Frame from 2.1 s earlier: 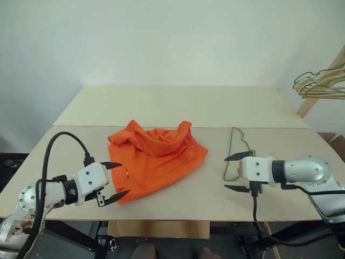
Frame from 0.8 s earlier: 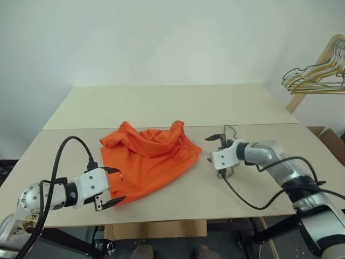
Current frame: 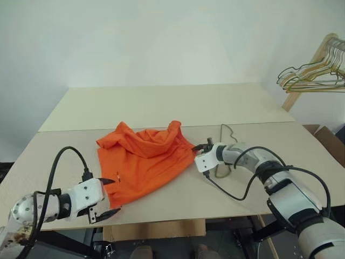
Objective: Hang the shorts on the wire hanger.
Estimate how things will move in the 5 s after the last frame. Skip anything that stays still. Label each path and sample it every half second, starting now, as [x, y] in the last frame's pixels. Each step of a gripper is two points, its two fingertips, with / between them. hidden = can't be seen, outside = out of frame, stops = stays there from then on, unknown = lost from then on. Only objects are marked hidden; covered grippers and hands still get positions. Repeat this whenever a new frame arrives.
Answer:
orange shorts: [141, 161] [141, 161] [141, 161] [143, 138] [145, 113] [147, 92] [149, 103] [151, 152] [148, 171] [148, 176] [148, 179]
left gripper: [115, 181]/[121, 208] [120, 187]/[123, 211] [124, 191]/[126, 207] [122, 146]/[124, 156] [119, 97]/[121, 103] [113, 58]/[115, 60] [93, 93]/[94, 96] [103, 185]/[104, 188] [97, 218]/[98, 222] [94, 221]/[94, 233] [80, 197]/[80, 228]
right gripper: [191, 149]/[196, 157] [192, 152]/[194, 155] [190, 153]/[192, 155] [193, 123]/[193, 125] [195, 90]/[195, 93] [199, 66]/[198, 69] [208, 99]/[207, 102] [203, 169]/[203, 172] [205, 191]/[206, 194] [209, 194]/[212, 201] [217, 168]/[221, 190]

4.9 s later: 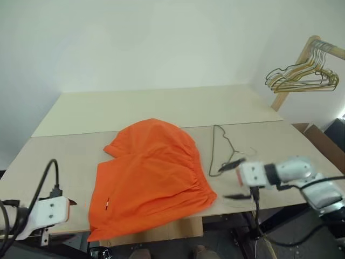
green wire hanger: [224, 151] [227, 151] [222, 150] [222, 151] [223, 150] [199, 110] [178, 92] [164, 105] [164, 105] [147, 90] [144, 72]
left gripper: [77, 203]/[76, 235] [100, 155]/[105, 183] [128, 152]/[133, 183] [130, 154]/[134, 185] [132, 149]/[138, 180] [143, 121]/[155, 127] [152, 114]/[163, 114] [153, 109]/[159, 110] [156, 108]/[157, 110] [140, 90]/[141, 91] [132, 82]/[133, 85]
right gripper: [218, 171]/[223, 197] [211, 145]/[208, 148] [212, 149]/[208, 155] [213, 153]/[212, 155] [217, 153]/[215, 155] [199, 130]/[197, 132] [181, 126]/[180, 128] [172, 135]/[171, 137] [171, 134]/[170, 137] [188, 133]/[175, 152] [193, 147]/[197, 156]

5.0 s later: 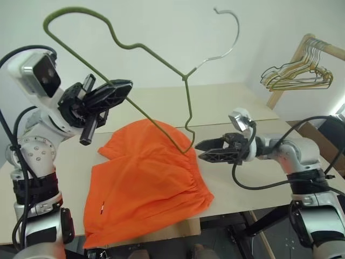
orange shorts: [146, 182] [146, 182] [146, 182] [146, 182] [146, 182] [142, 183] stops
green wire hanger: [143, 71] [150, 78] [152, 82] [148, 86] [196, 101] [225, 158] [239, 184] [230, 185] [225, 182] [225, 181] [225, 178]
left gripper: [132, 81]/[133, 84] [139, 88]/[140, 91] [142, 91]/[143, 94] [137, 91]/[138, 95] [140, 129]/[147, 149] [143, 146]/[144, 170] [146, 155]/[145, 181] [146, 157]/[146, 183] [145, 158]/[146, 183] stops
right gripper: [194, 147]/[198, 156] [183, 143]/[187, 155] [180, 145]/[182, 156] [179, 150]/[179, 152] [207, 156]/[207, 157] [243, 200]/[244, 202] [260, 219]/[261, 221] [254, 220]/[255, 222] [251, 218]/[252, 220] [250, 214]/[251, 216] [250, 210]/[250, 212]

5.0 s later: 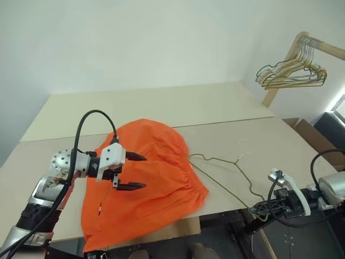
orange shorts: [140, 183] [140, 182] [141, 181] [145, 175] [146, 171] [140, 170] [130, 174] [128, 180] stops
green wire hanger: [225, 178] [219, 172] [201, 161] [194, 148] [190, 138] [180, 128] [162, 128] [161, 137] [159, 137] [159, 135] [159, 130]
left gripper: [147, 160]/[147, 186] [148, 163]/[148, 190] [148, 165]/[148, 190] [148, 165]/[149, 190] [150, 151]/[151, 178] [138, 56]/[148, 87] [146, 105]/[139, 127] [142, 113]/[137, 131] [140, 118]/[135, 132] [138, 118]/[134, 130] [136, 115]/[134, 123]
right gripper: [250, 209]/[250, 212] [242, 202]/[243, 205] [222, 188]/[222, 190] [212, 174]/[212, 176] [208, 168]/[209, 169] [200, 157]/[201, 159] [188, 153]/[188, 155] [190, 160]/[191, 162] [189, 159]/[190, 161] [195, 158]/[194, 161] [207, 156]/[203, 161]

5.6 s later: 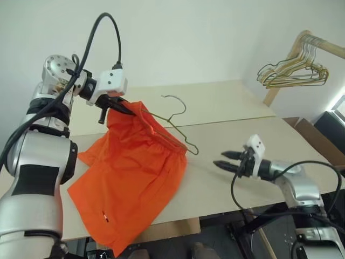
orange shorts: [128, 175] [130, 174] [132, 173] [133, 173] [133, 174] [134, 172] [143, 168] [152, 166] [151, 167] [150, 168] [150, 169]
green wire hanger: [158, 125] [160, 121] [161, 119] [162, 120] [162, 121] [163, 120] [162, 117] [159, 116] [158, 116] [156, 117] [155, 121]
right gripper: [220, 154]/[213, 162] [204, 160]/[197, 166] [194, 161]/[188, 165] [190, 166]/[185, 169] [184, 165]/[180, 167] [182, 162]/[180, 165] [192, 156]/[191, 158] [201, 152]/[200, 154] [200, 154]/[199, 156] stops

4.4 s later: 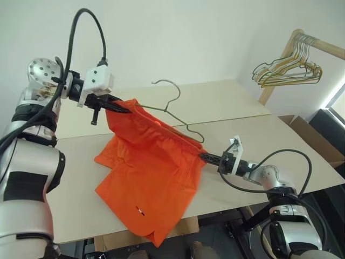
orange shorts: [150, 167] [150, 169] [150, 172] [161, 163] [172, 154] [176, 155] [178, 156] [179, 156] [179, 156] [182, 159] [184, 161]
green wire hanger: [156, 117] [155, 120] [152, 125] [159, 122] [163, 115] [168, 118] [169, 119] [171, 116] [172, 117] [173, 120] [173, 124]
left gripper: [130, 109]/[132, 112] [129, 112]/[130, 115] [126, 117]/[127, 120] [126, 111]/[127, 114] [128, 110]/[129, 113] [134, 113]/[135, 117] [138, 117]/[139, 121] [140, 116]/[141, 120] [141, 120]/[142, 124] [142, 124]/[143, 128] [142, 128]/[143, 132]
right gripper: [199, 154]/[199, 156] [199, 155]/[199, 157] [199, 156]/[198, 159] [209, 141]/[209, 144] [205, 117]/[205, 120] [205, 118]/[204, 122] [208, 120]/[207, 128] [209, 119]/[208, 130] [204, 116]/[203, 126] [205, 118]/[205, 130] [205, 121]/[205, 135]

